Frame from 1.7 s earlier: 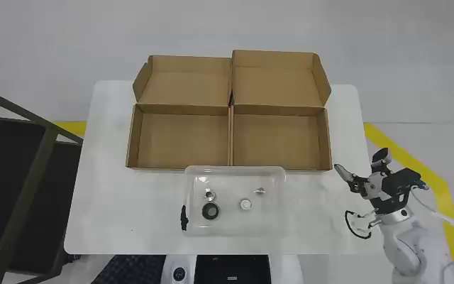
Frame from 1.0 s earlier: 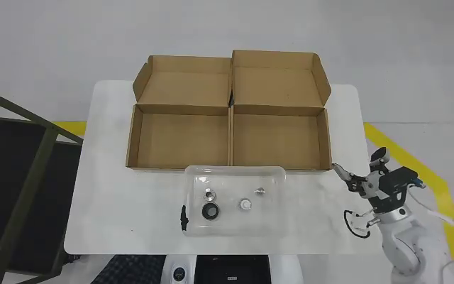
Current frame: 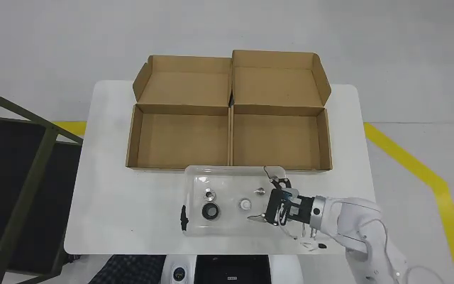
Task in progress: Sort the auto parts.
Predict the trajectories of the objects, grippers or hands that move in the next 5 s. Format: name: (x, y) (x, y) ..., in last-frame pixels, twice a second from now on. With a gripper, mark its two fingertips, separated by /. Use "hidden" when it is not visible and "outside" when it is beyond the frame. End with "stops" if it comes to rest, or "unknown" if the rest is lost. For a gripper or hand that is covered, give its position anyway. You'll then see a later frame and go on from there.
white spray bottle: (245, 204) (245, 204) (245, 204) (244, 202) (244, 199) (253, 183) (277, 162) (289, 151) (282, 144) (264, 136) (256, 131)
robot's right gripper: (248, 220)/(262, 169) (238, 226)/(247, 176) (240, 223)/(250, 177) (237, 211)/(242, 189) (235, 208)/(237, 194) (243, 188)/(248, 172) (271, 167)/(276, 150) (294, 153)/(298, 136) (273, 149)/(280, 134) (257, 136)/(266, 125) (246, 130)/(254, 120)

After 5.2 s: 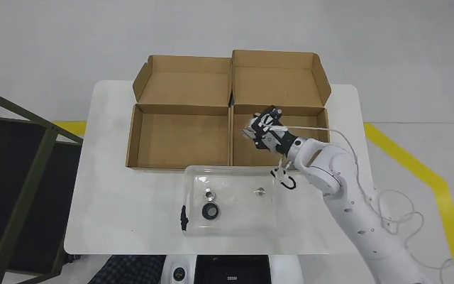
robot's right gripper: (244, 130)/(252, 120) (240, 132)/(248, 124) (233, 143)/(253, 119) (236, 155)/(263, 113) (239, 204)/(253, 152) (245, 222)/(253, 172) (252, 220)/(260, 173) (254, 218)/(261, 176) (255, 201)/(258, 186) (249, 197)/(250, 190) (236, 196)/(238, 188)

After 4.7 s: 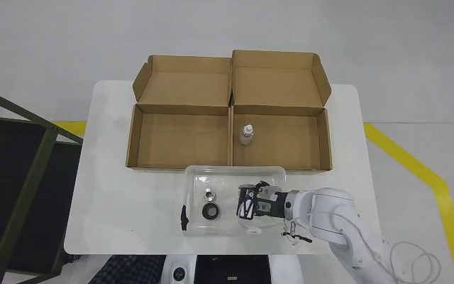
small silver-capped bottle: hidden hidden (285, 157) (278, 156) (271, 153) (275, 147) (281, 143) hidden (269, 141) (270, 141) hidden
robot's right gripper: (240, 198)/(241, 191) (235, 192)/(237, 183) (265, 165)/(269, 154) (279, 158)/(284, 148) (257, 156)/(261, 148) (267, 146)/(272, 139) (273, 142)/(277, 136) (267, 144)/(270, 138) (264, 143)/(267, 138) (258, 154)/(272, 125) (254, 166)/(271, 122)

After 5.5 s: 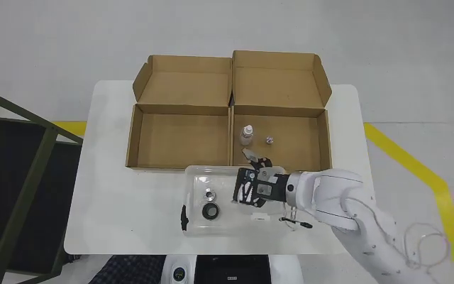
black cylindrical bushing: (210, 211) (210, 211) (210, 211) (210, 211) (210, 211) (209, 212) (210, 211) (216, 206) (219, 197) (221, 185) (223, 176)
robot's right gripper: (234, 204)/(244, 152) (225, 220)/(228, 171) (223, 221)/(222, 186) (218, 224)/(216, 199) (214, 231)/(210, 196) (209, 227)/(205, 204) (209, 225)/(206, 204) (216, 219)/(214, 197) (218, 210)/(216, 185) (219, 200)/(219, 174) (220, 191)/(221, 165)

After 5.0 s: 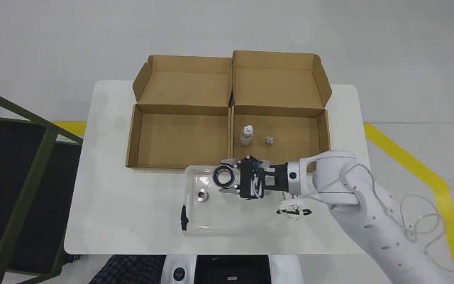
black cylindrical bushing: (223, 176) (215, 153) (210, 145) (209, 146) (209, 147) stops
robot's right gripper: (220, 191)/(221, 165) (210, 166)/(215, 143) (204, 151)/(211, 132) (203, 154)/(209, 136) (204, 156)/(210, 138) (205, 159)/(211, 138) (200, 159)/(206, 132) (200, 202)/(204, 154) (203, 217)/(205, 172) (203, 213)/(204, 175) (200, 212)/(200, 184)

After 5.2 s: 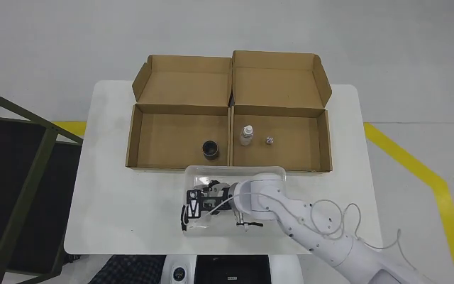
silver metal fitting: (202, 195) (202, 194) (205, 191) (214, 186) (230, 178) (228, 163) (219, 146) (212, 134) (207, 125) hidden hidden
robot's right gripper: (199, 208)/(199, 188) (197, 207)/(197, 194) (202, 201)/(203, 187) (209, 196)/(210, 179) (224, 187)/(227, 169) (227, 174)/(231, 157) (212, 153)/(217, 138) (202, 132)/(207, 119) (203, 128)/(208, 117) (204, 129)/(210, 119) (203, 134)/(212, 116)

